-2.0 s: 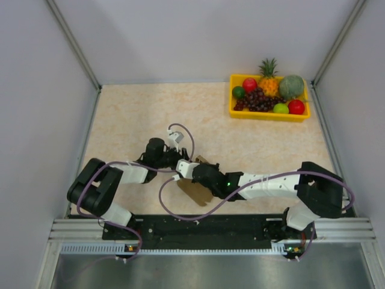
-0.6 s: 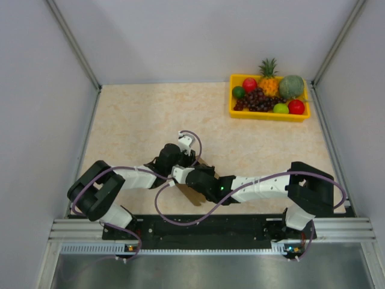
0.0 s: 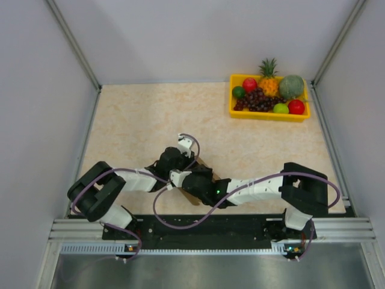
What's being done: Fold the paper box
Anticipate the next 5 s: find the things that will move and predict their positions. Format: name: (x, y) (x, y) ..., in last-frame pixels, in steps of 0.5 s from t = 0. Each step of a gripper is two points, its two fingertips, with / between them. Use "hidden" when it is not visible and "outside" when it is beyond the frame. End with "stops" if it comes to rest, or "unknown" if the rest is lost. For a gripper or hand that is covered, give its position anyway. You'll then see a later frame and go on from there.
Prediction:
brown cardboard box: (197, 181) (204, 171) (203, 170) (204, 171) (205, 172) stops
robot's left gripper: (193, 160)/(196, 162) (192, 156)/(192, 156) (190, 155)/(190, 155) (191, 154)/(191, 154) (193, 155)/(196, 156) (188, 155)/(199, 160) (183, 162)/(196, 170) (182, 146)/(191, 143) (192, 149)/(197, 147) (193, 150)/(197, 148) (194, 151)/(196, 151)
robot's right gripper: (201, 166)/(201, 166) (205, 169)/(205, 167) (205, 164)/(213, 153) (212, 150)/(221, 147) (208, 157)/(214, 153) (205, 160)/(212, 156) (204, 161)/(211, 155) (205, 160)/(211, 155) (205, 160)/(211, 156) stops

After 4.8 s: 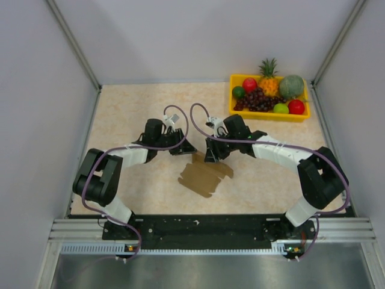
robot's left gripper: (194, 151)/(196, 150) (194, 151)/(196, 151) (191, 151)/(195, 150) (181, 147)/(191, 148) (187, 150)/(194, 150) (189, 150)/(193, 150) (191, 151)/(193, 151) (191, 152)/(192, 152) (182, 155)/(191, 154) (188, 142)/(198, 148) (187, 145)/(197, 153)
robot's right gripper: (204, 161)/(210, 157) (203, 163)/(209, 159) (203, 163)/(209, 159) (201, 162)/(209, 156) (202, 161)/(209, 156) (203, 160)/(208, 157) (204, 162)/(208, 160) (203, 163)/(208, 160) (198, 151)/(208, 146) (226, 169)/(235, 170) (224, 180)/(233, 176)

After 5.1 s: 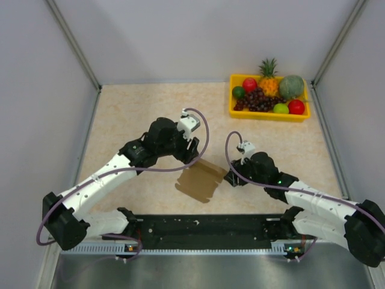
brown cardboard box: (202, 178) (201, 177) (196, 170) (196, 177) stops
robot's left gripper: (188, 145)/(198, 154) (187, 149)/(196, 158) (177, 137)/(188, 141) (187, 148)/(195, 150) (190, 149)/(197, 154) (193, 156)/(202, 166) (193, 155)/(200, 166) (194, 158)/(199, 166) (194, 159)/(199, 166) (195, 162)/(198, 166) (190, 160)/(198, 170)
robot's right gripper: (225, 177)/(232, 173) (226, 170)/(226, 170) (219, 160)/(219, 160) (214, 161)/(217, 150) (220, 151)/(232, 148) (215, 159)/(220, 163) (214, 159)/(216, 162) (212, 159)/(214, 160) (208, 160)/(209, 161) (210, 161)/(211, 162) (211, 156)/(214, 157)

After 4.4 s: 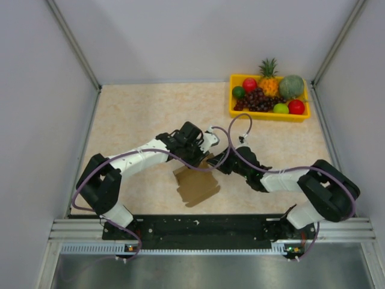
brown cardboard box: (197, 180) (197, 180) (197, 180) (198, 180) (200, 180) (198, 180) (196, 179) (198, 177) (205, 170) (209, 167) (210, 166)
robot's left gripper: (195, 162)/(198, 166) (191, 161)/(198, 171) (190, 161)/(197, 168) (192, 163)/(195, 167) (194, 165)/(196, 168) (193, 163)/(195, 167) (190, 164)/(193, 167) (191, 162)/(194, 165) (195, 155)/(198, 158) (197, 150)/(200, 154) (198, 151)/(201, 154)
robot's right gripper: (208, 160)/(209, 161) (213, 156)/(216, 158) (205, 160)/(208, 161) (208, 157)/(210, 159) (206, 156)/(208, 158) (205, 155)/(205, 155) (198, 159)/(198, 159) (198, 159)/(199, 163) (218, 155)/(227, 156) (220, 156)/(225, 154) (218, 150)/(223, 149)

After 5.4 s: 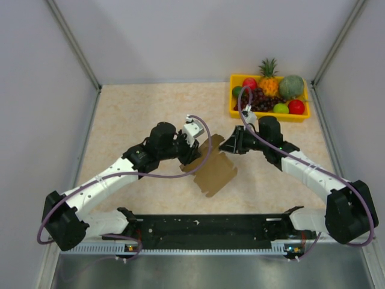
brown cardboard box: (211, 166) (211, 166) (213, 168) (214, 171) (214, 181) (212, 183) (211, 183) (210, 183) (208, 182) stops
robot's left gripper: (199, 151)/(202, 154) (199, 151)/(202, 154) (201, 152)/(204, 156) (203, 154)/(206, 157) (203, 165)/(205, 167) (203, 167)/(204, 169) (203, 167)/(205, 169) (202, 166)/(204, 168) (200, 165)/(202, 167) (201, 164)/(203, 166) (203, 163)/(205, 164)
robot's right gripper: (219, 147)/(222, 147) (220, 147)/(220, 147) (218, 151)/(218, 151) (212, 156)/(214, 154) (232, 150)/(239, 148) (223, 157)/(225, 154) (219, 164)/(219, 161) (219, 164)/(220, 163) (217, 164)/(217, 164) (219, 166)/(219, 166) (216, 168)/(216, 168)

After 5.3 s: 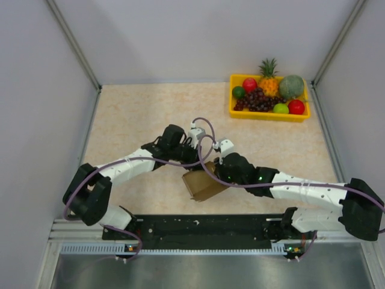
brown cardboard box: (205, 181) (204, 184) (205, 188) (204, 187) (204, 189) (203, 192) (203, 195) (204, 197) (204, 195) stops
robot's left gripper: (204, 167)/(205, 169) (206, 168)/(210, 171) (196, 160)/(205, 165) (183, 164)/(192, 166) (183, 166)/(193, 167) (191, 171)/(199, 173) (195, 176)/(200, 177) (193, 175)/(201, 178) (192, 173)/(199, 175) (193, 176)/(199, 177) (195, 177)/(198, 179)
robot's right gripper: (215, 172)/(216, 171) (214, 173)/(215, 172) (217, 171)/(217, 171) (214, 171)/(215, 171) (208, 168)/(209, 167) (208, 173)/(214, 169) (212, 174)/(213, 174) (215, 179)/(216, 179) (215, 187)/(215, 187) (213, 184)/(213, 184) (214, 183)/(214, 183)

